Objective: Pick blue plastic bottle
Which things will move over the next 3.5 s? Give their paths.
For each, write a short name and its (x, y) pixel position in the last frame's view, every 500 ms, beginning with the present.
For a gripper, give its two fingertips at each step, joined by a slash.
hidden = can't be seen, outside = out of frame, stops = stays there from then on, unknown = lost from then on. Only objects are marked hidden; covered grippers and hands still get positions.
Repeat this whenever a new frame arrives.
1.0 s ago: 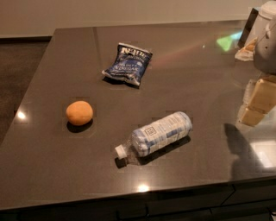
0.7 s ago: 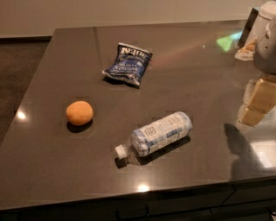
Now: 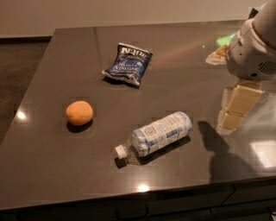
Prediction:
blue-labeled plastic bottle: (157, 135) (157, 135) (157, 135) (157, 135) (157, 135) (158, 128) (159, 117) (159, 105)
robot gripper: (207, 62)/(223, 132) (179, 75)/(203, 143) (157, 89)/(189, 153) (151, 102)/(181, 155) (154, 119)/(169, 145) (156, 112)/(171, 138) (157, 101)/(173, 126) (158, 88)/(176, 112)

